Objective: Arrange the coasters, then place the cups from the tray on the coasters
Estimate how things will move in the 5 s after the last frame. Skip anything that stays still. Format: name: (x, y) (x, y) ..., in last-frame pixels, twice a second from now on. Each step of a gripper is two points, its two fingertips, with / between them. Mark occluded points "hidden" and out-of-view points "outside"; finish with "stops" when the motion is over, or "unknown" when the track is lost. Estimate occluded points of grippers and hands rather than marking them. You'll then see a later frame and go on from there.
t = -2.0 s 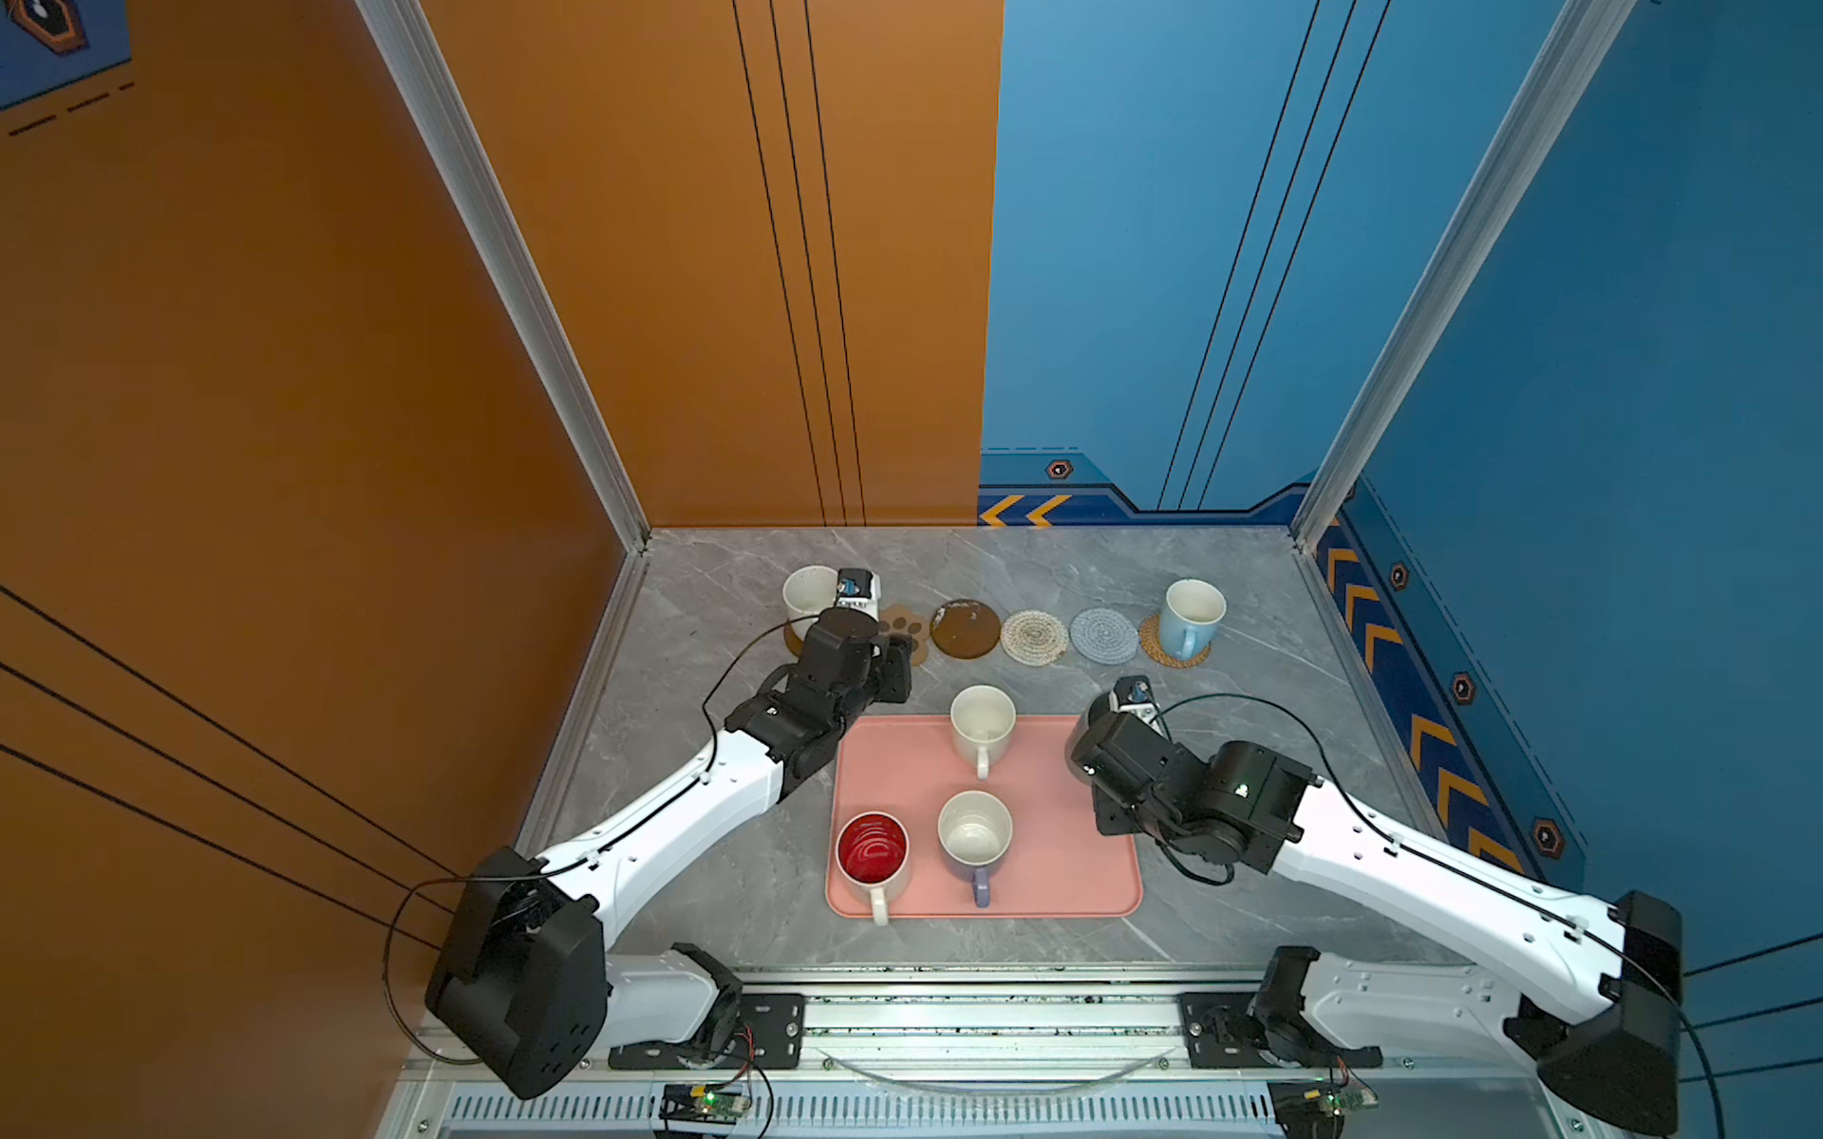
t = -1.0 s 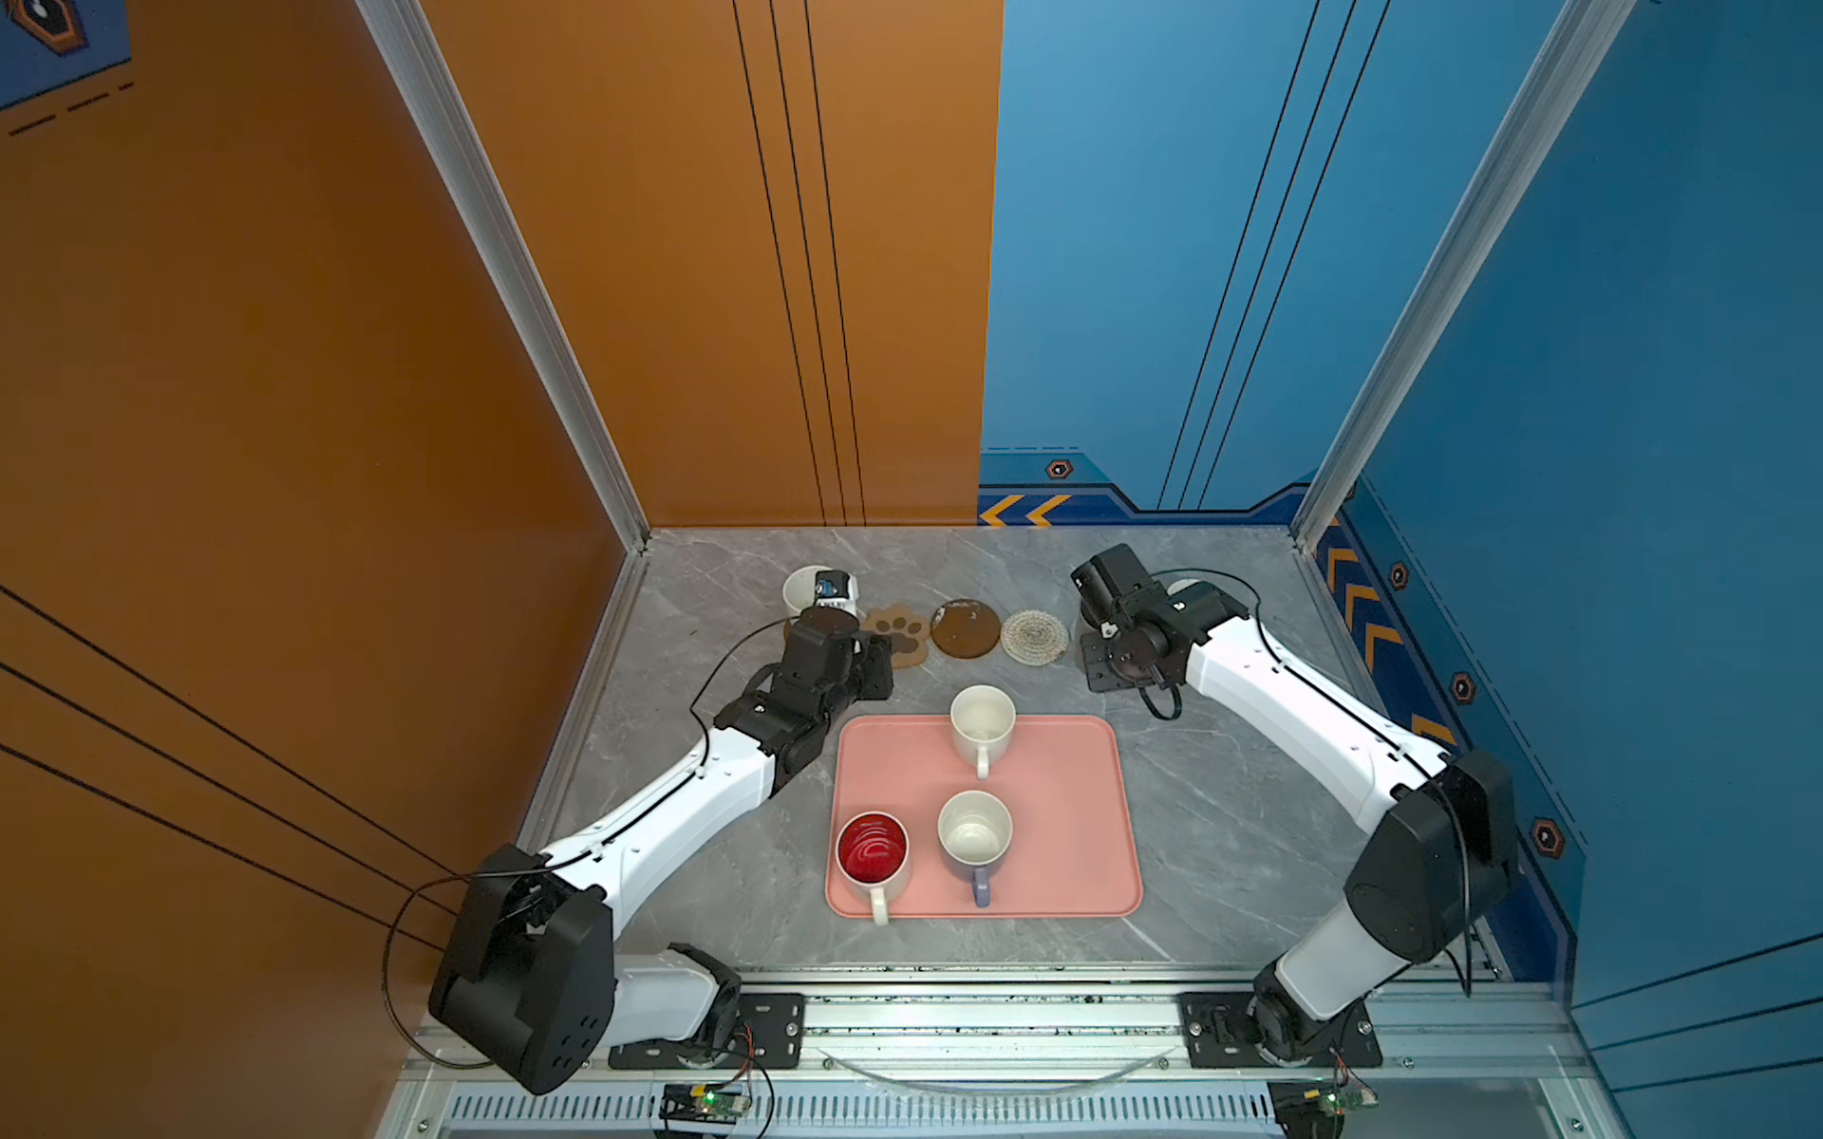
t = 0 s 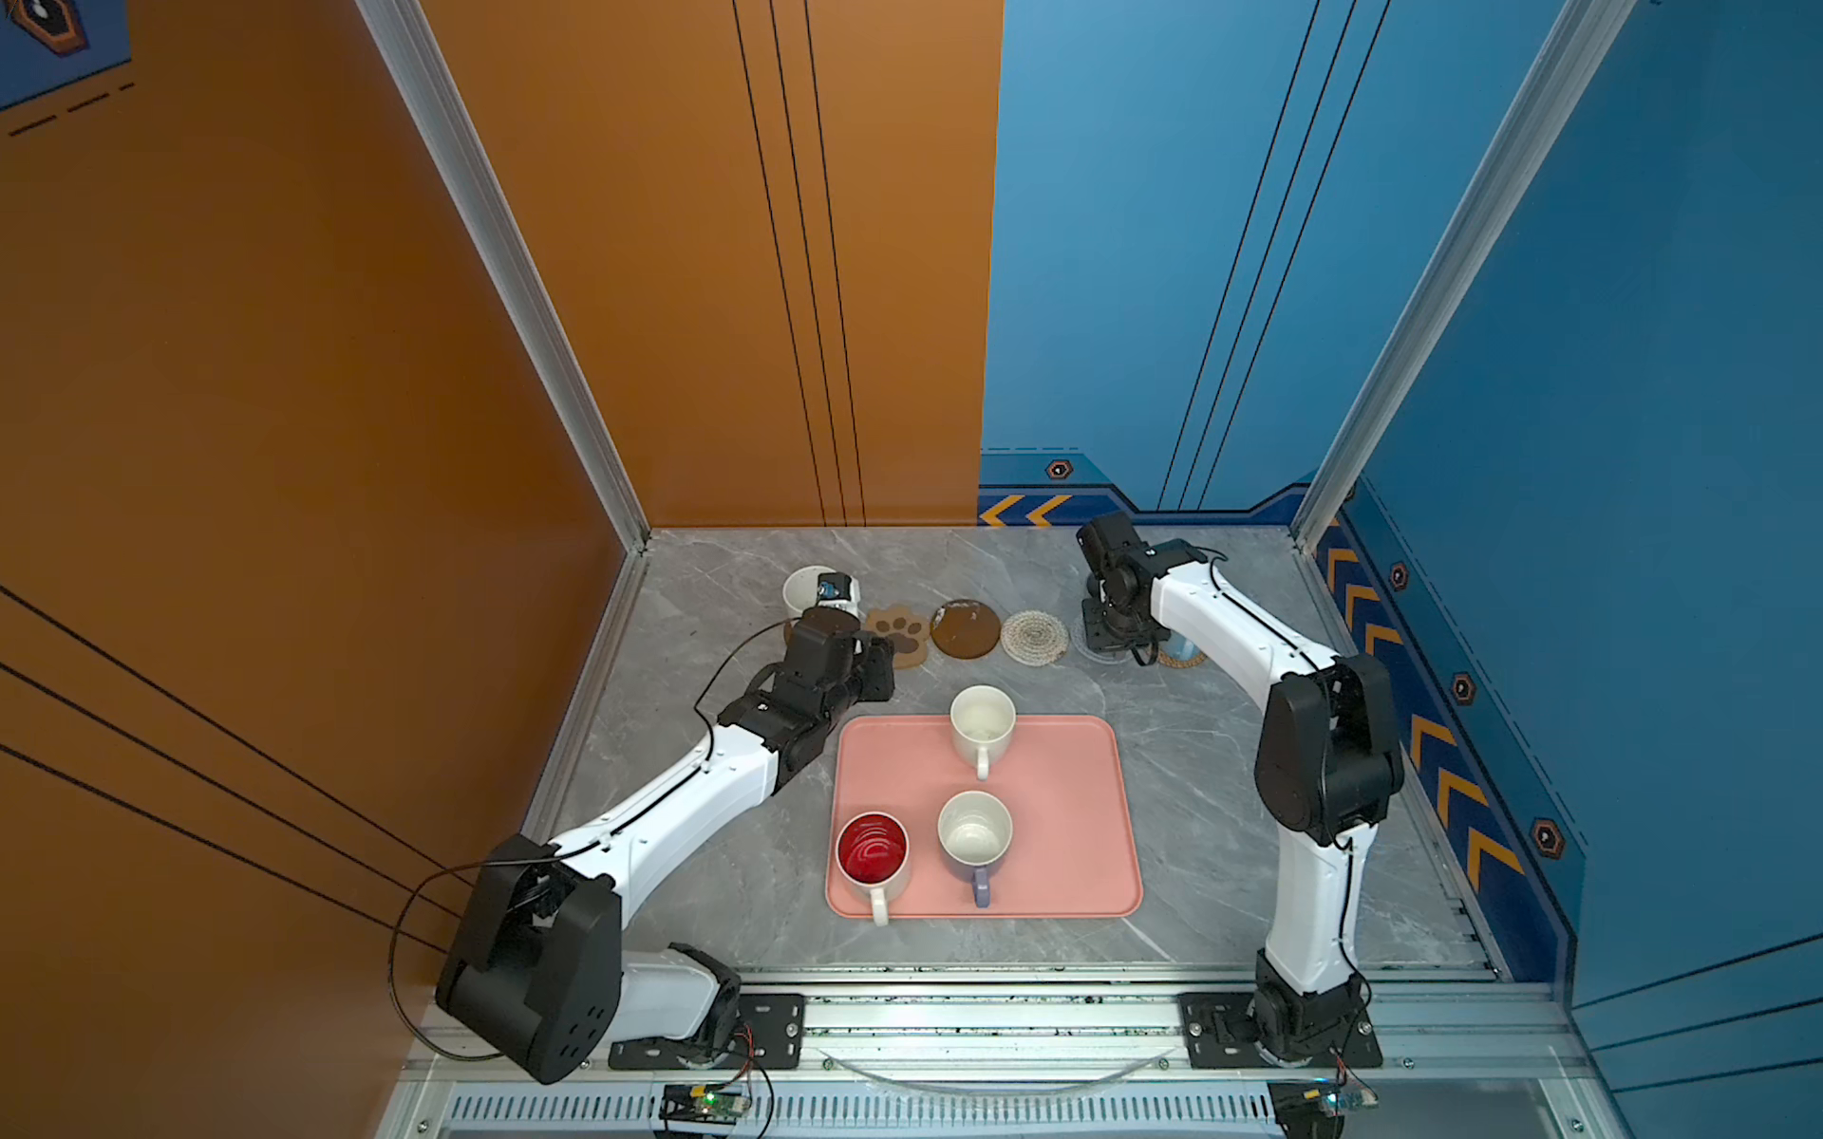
robot's left gripper: (856, 646)/(891, 645) (856, 646)/(891, 645) (856, 646)/(891, 645) (856, 646)/(891, 645) (856, 646)/(891, 645) (856, 644)/(891, 643) (863, 646)/(898, 646) (921, 641)/(961, 649) (964, 713)/(1012, 740) (953, 750)/(1002, 773) (952, 761)/(995, 777)
robot's right gripper: (1116, 637)/(1123, 636) (1116, 620)/(1123, 619) (1112, 631)/(1119, 630) (1112, 632)/(1118, 632) (1112, 633)/(1119, 633) (1106, 625)/(1135, 625) (1111, 567)/(1156, 568) (1053, 641)/(1102, 643) (1119, 650)/(1169, 661) (1169, 662)/(1218, 681) (1166, 661)/(1214, 681)

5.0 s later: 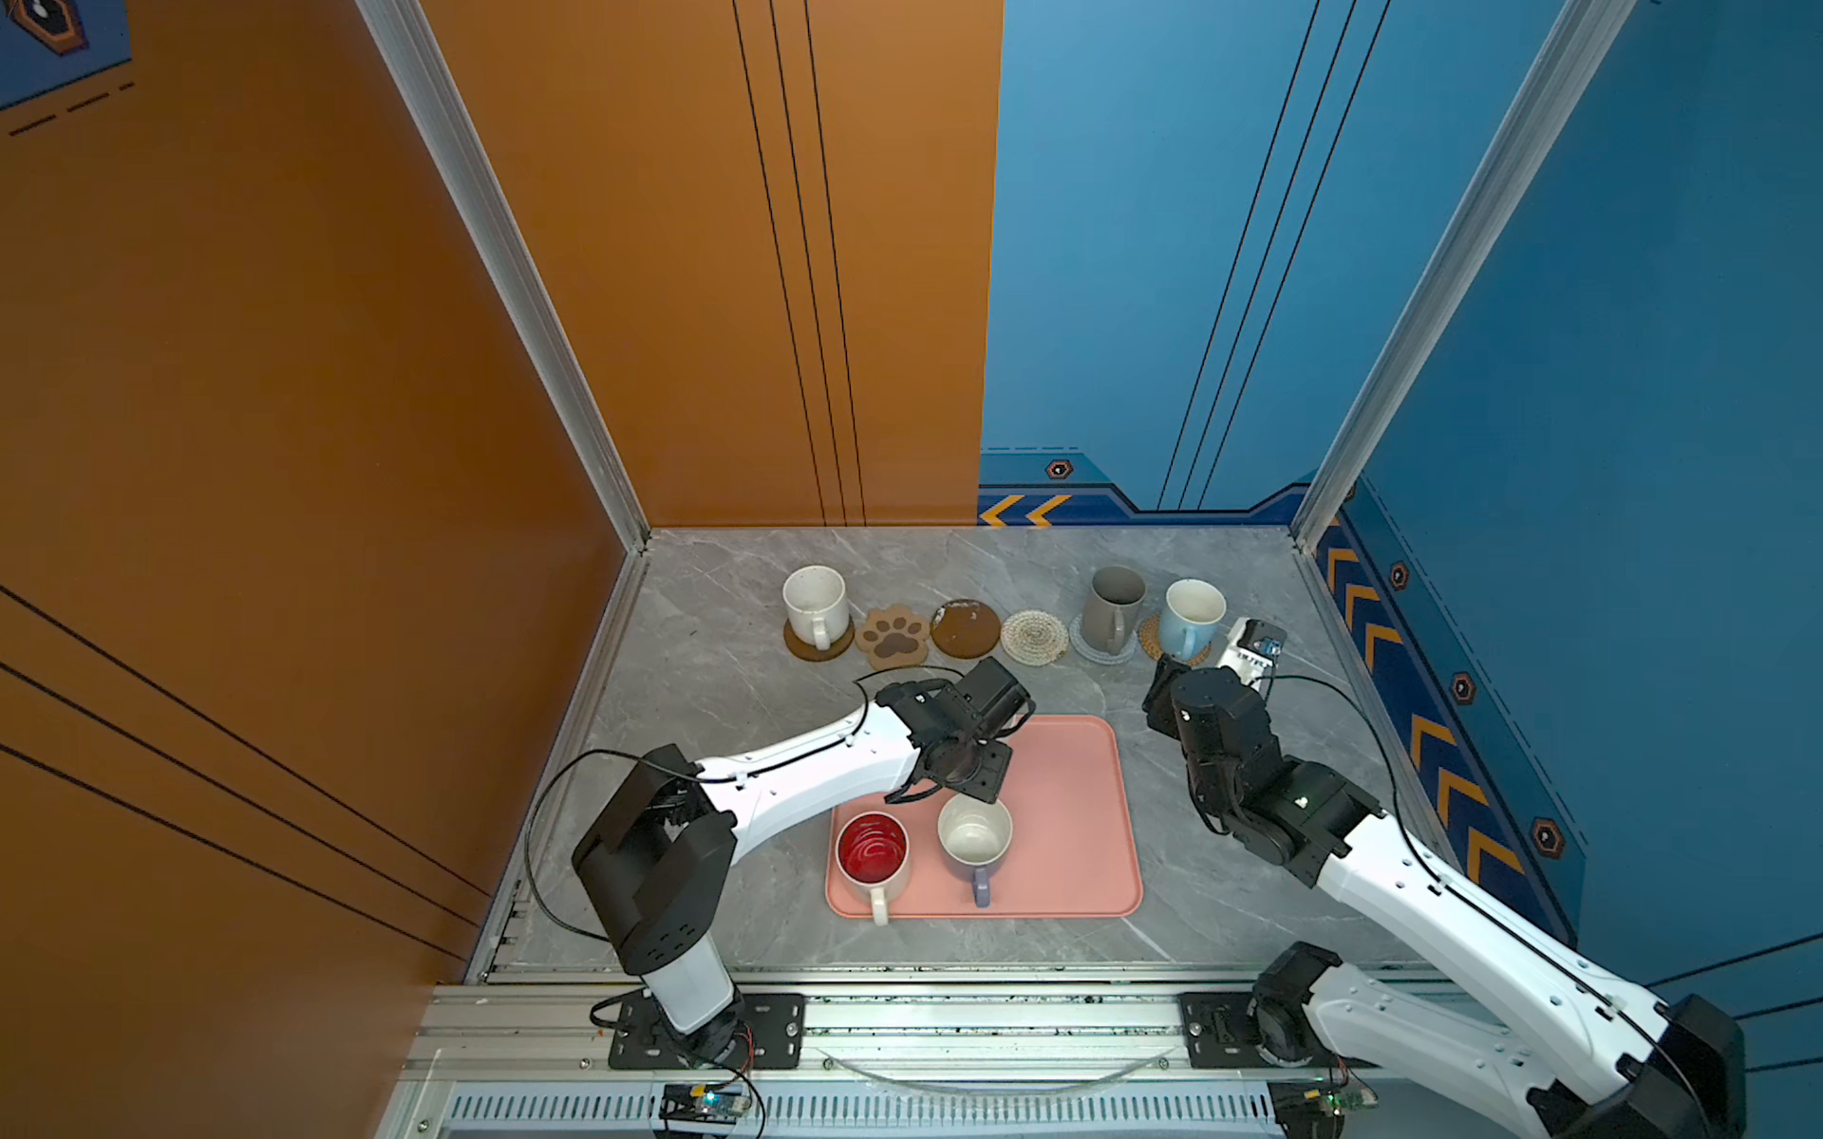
robot's left gripper: (950, 760)/(993, 776) (951, 756)/(988, 768) (958, 753)/(981, 760) (964, 755)/(973, 758) (960, 747)/(969, 750) (926, 671)/(936, 673) (887, 639)/(896, 640) stops

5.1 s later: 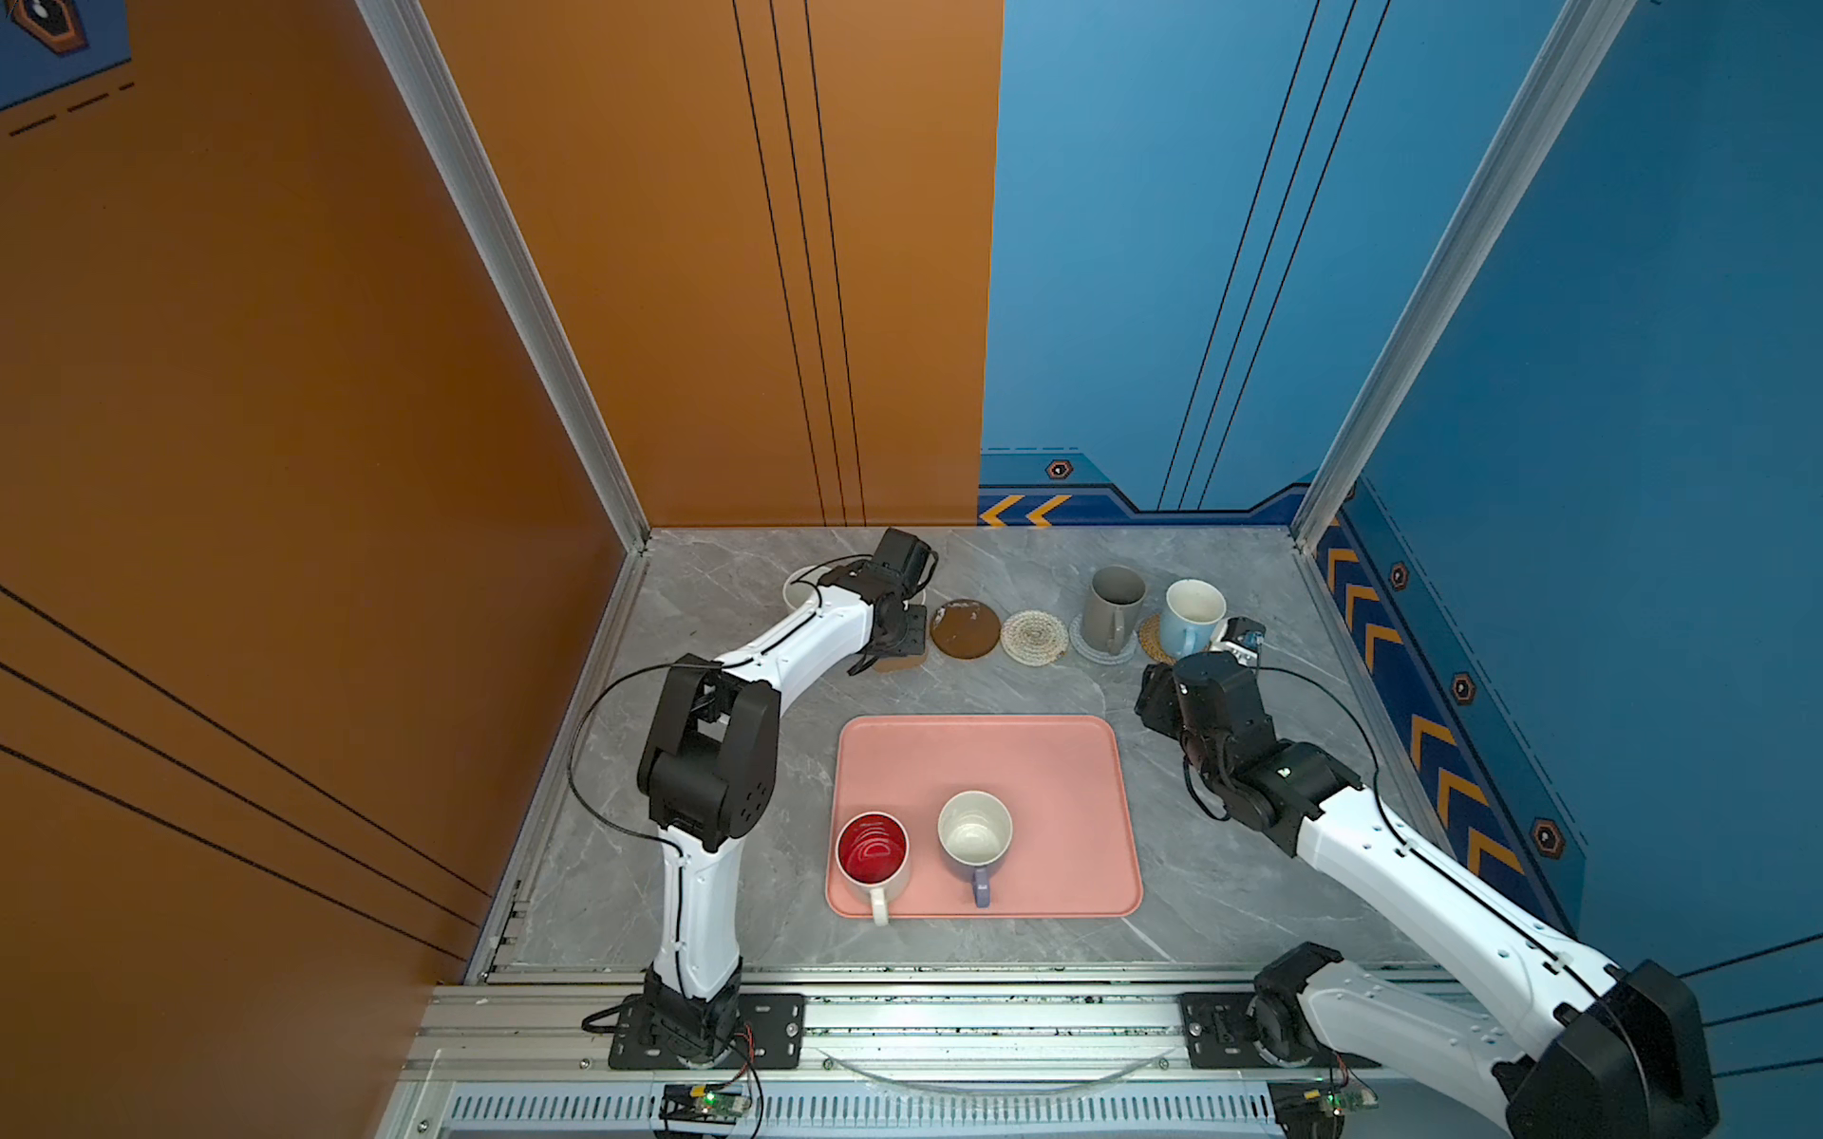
robot's left gripper: (890, 637)/(898, 638) (888, 640)/(896, 640) (887, 641)/(896, 641) (884, 639)/(905, 639) (877, 636)/(911, 636) (869, 618)/(912, 618) (841, 605)/(901, 606) (810, 625)/(881, 625) (815, 624)/(889, 625) (824, 624)/(898, 627) (830, 624)/(904, 627)
robot's right gripper: (1150, 671)/(1195, 691) (1148, 673)/(1193, 691) (1145, 675)/(1190, 693) (1144, 675)/(1190, 693) (1143, 676)/(1189, 694) (1143, 676)/(1188, 694) (1129, 670)/(1175, 685) (1079, 659)/(1130, 668) (1049, 692)/(1104, 687) (1051, 804)/(1103, 787) (1021, 868)/(1073, 847)

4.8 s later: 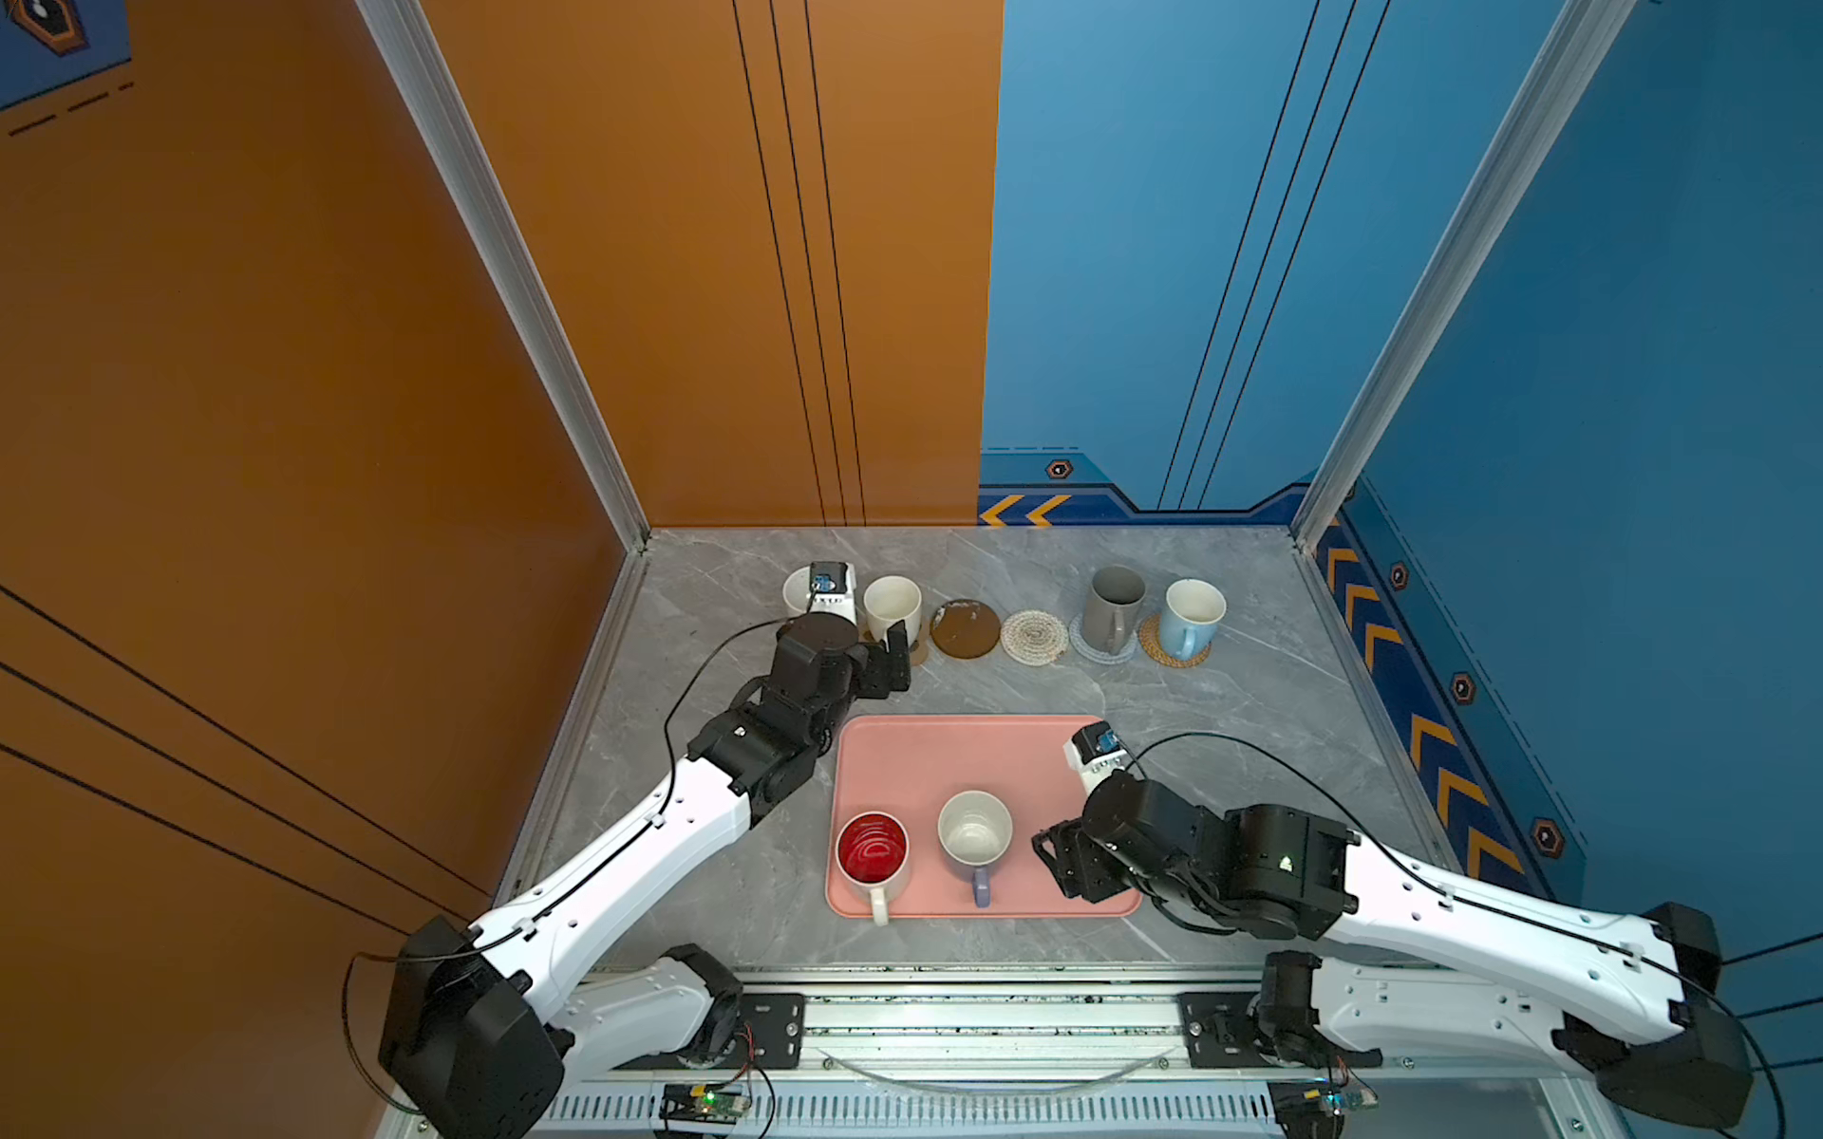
robot's right gripper: (1038, 844)/(1090, 823) (1002, 877)/(1055, 858) (965, 889)/(1017, 872) (964, 890)/(1011, 878) (960, 883)/(1000, 874) (967, 878)/(995, 871) (982, 873)/(989, 870) (986, 872)/(994, 870) (989, 870)/(996, 868) stops

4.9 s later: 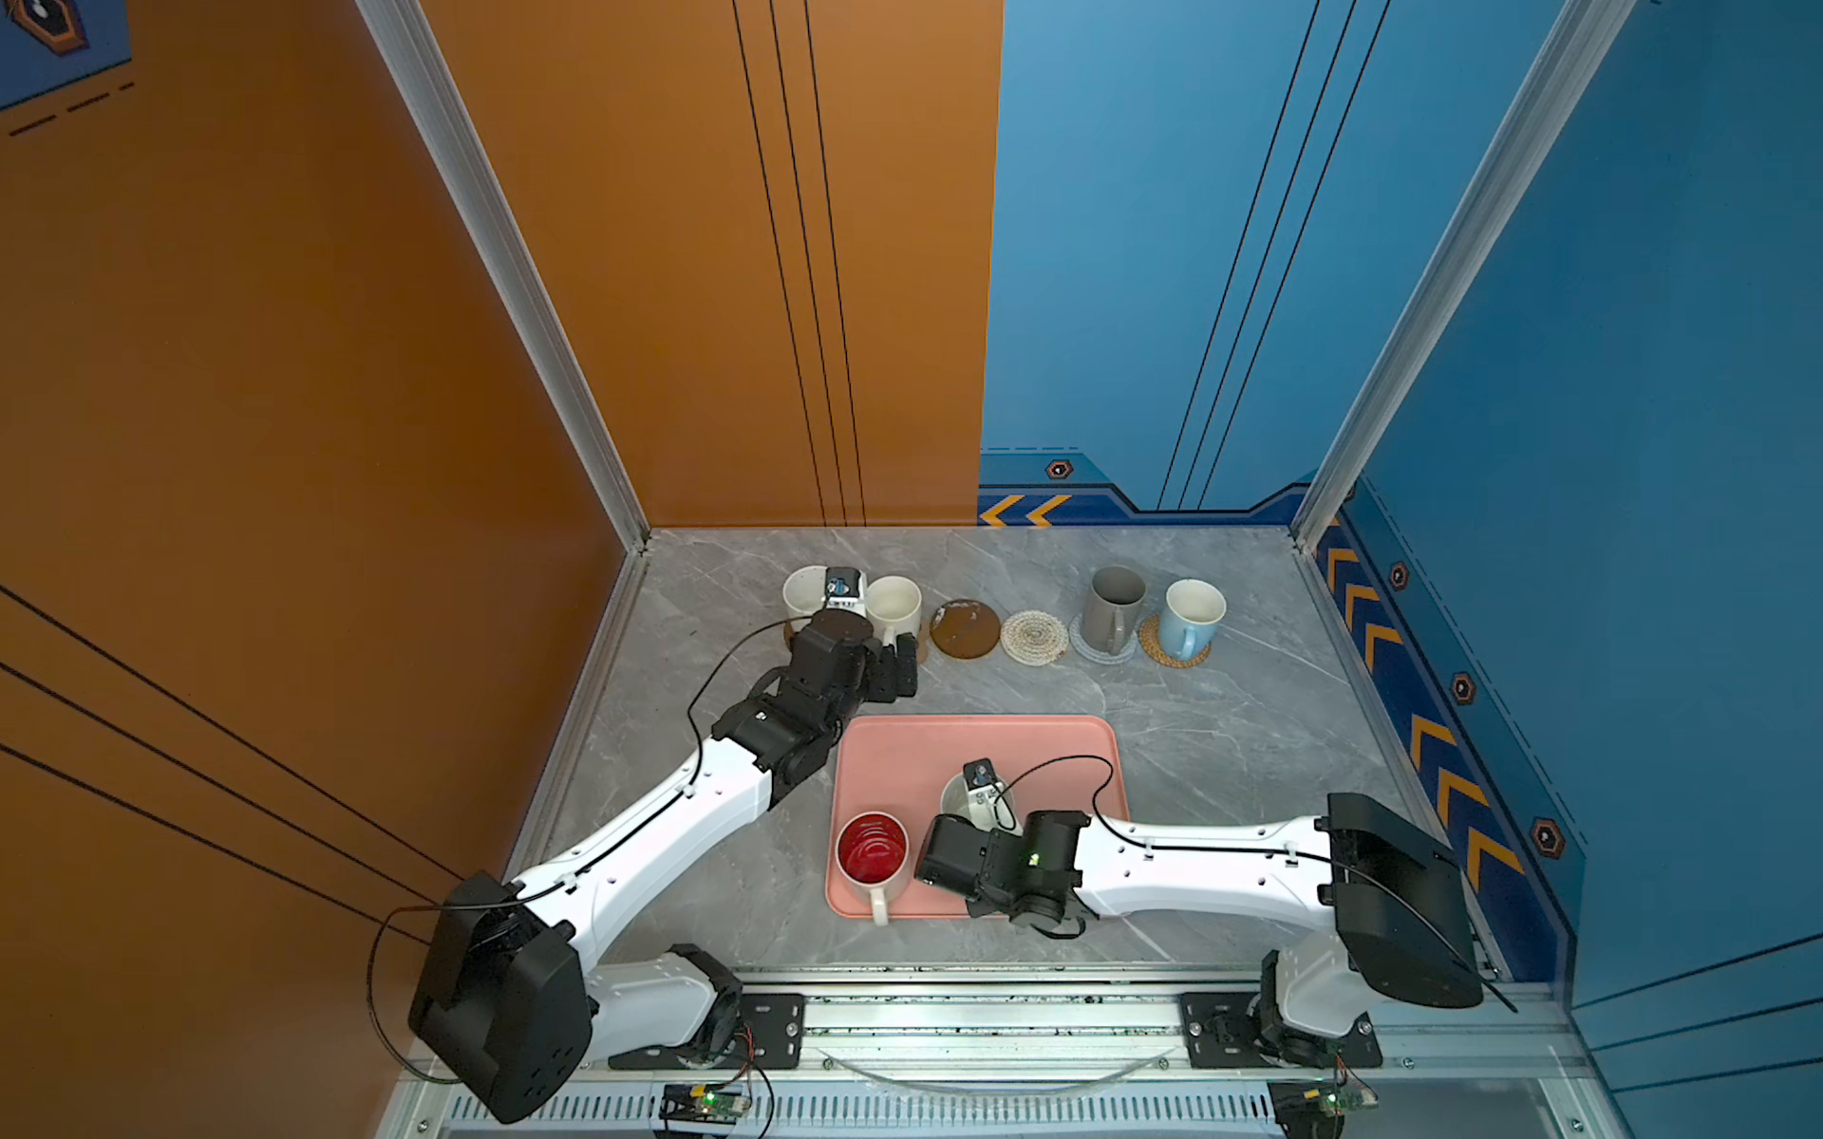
lavender mug with white interior: (977, 817) (996, 778) (1017, 730) (1039, 675) (1050, 638) (1047, 622) stops
robot's right gripper: (990, 861)/(997, 858) (1003, 832)/(1010, 830) (1027, 779)/(1034, 777) (1055, 720)/(1063, 719) (1056, 674)/(1064, 673) (1050, 657)/(1057, 657) (1041, 645)/(1047, 645) (1041, 643)/(1047, 643) (1038, 649)/(1045, 649) stops

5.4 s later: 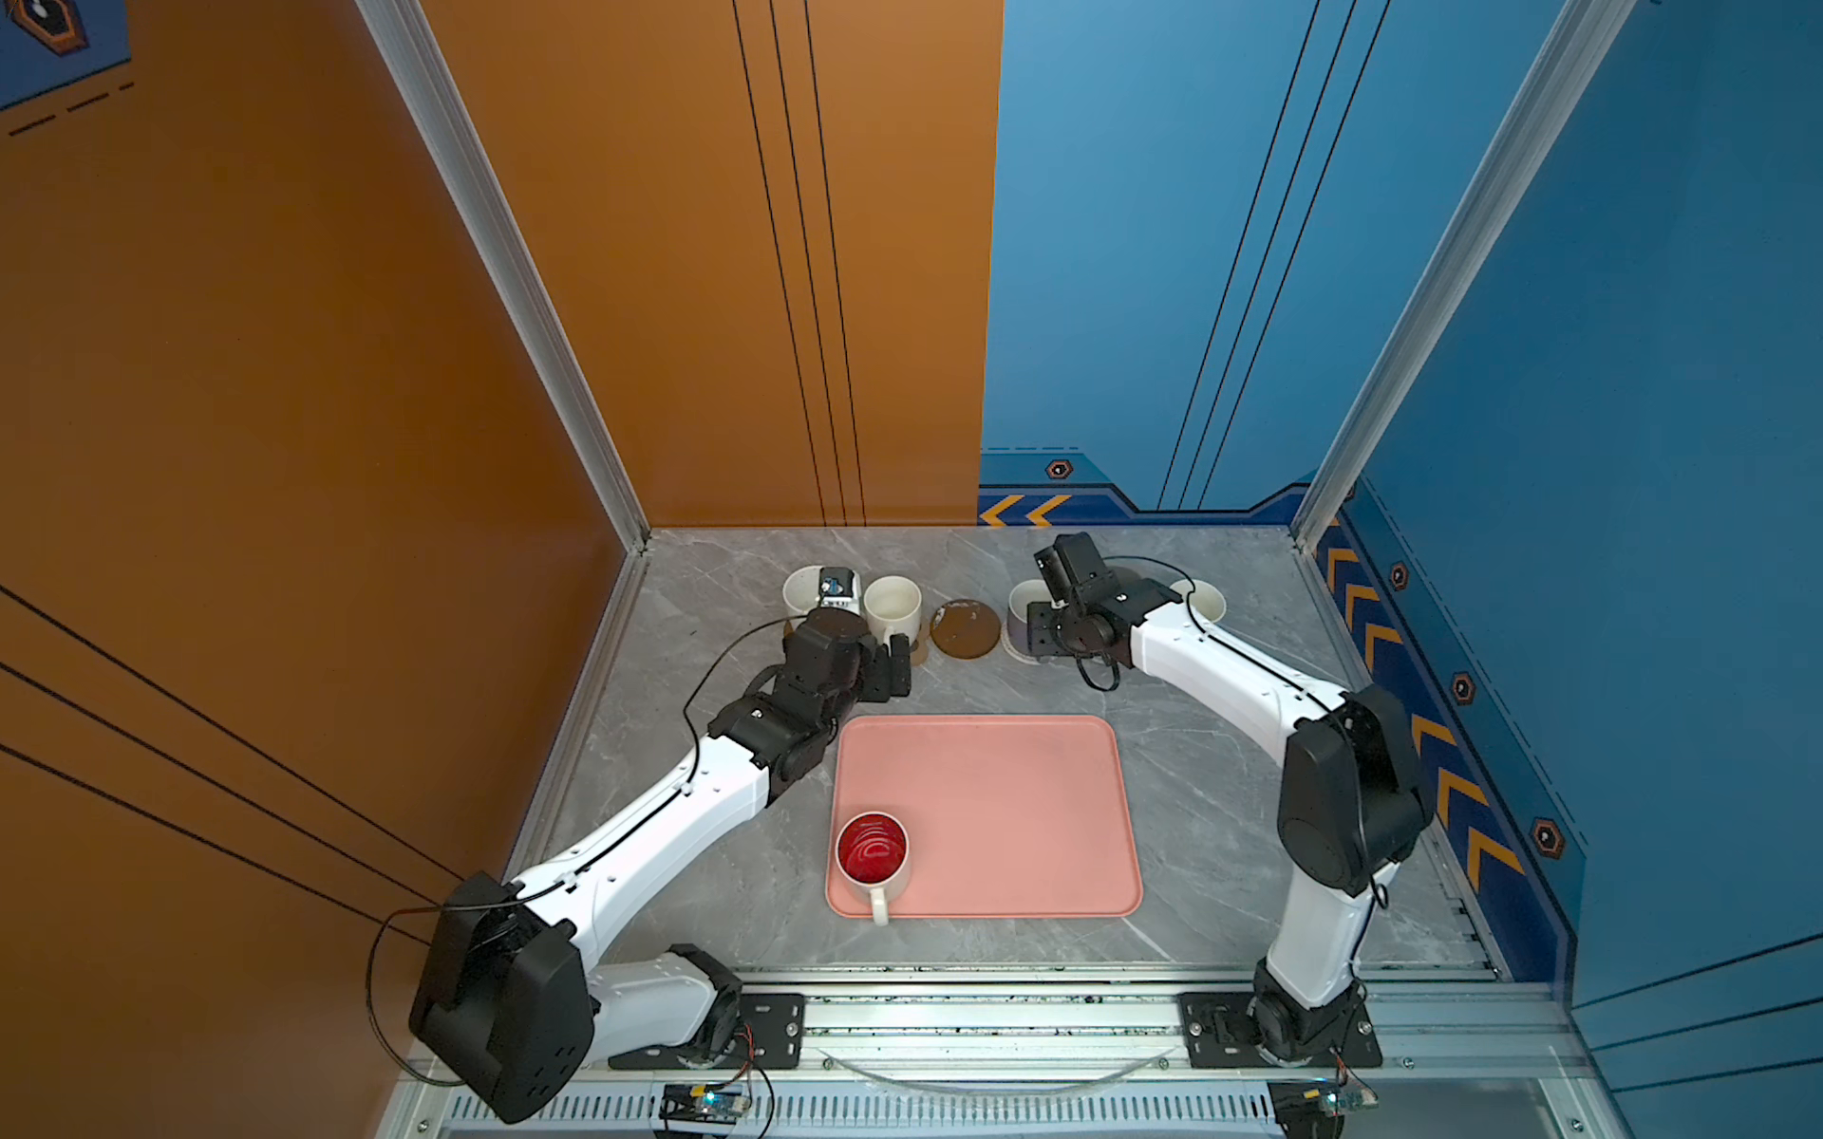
robot's left gripper: (830, 638)/(902, 640) (830, 637)/(902, 640) (853, 649)/(928, 660) (845, 673)/(924, 687) (877, 718)/(951, 743) (867, 750)/(934, 774) (840, 822)/(903, 843) (839, 858)/(900, 879) (840, 884)/(905, 906) (840, 898)/(903, 915) (841, 903)/(897, 910)
robot's right gripper: (1032, 631)/(1069, 630) (1039, 628)/(1084, 629) (1011, 625)/(1057, 628) (954, 624)/(988, 629) (998, 627)/(1029, 633) (1040, 639)/(1080, 645) (1035, 651)/(1078, 656) stops

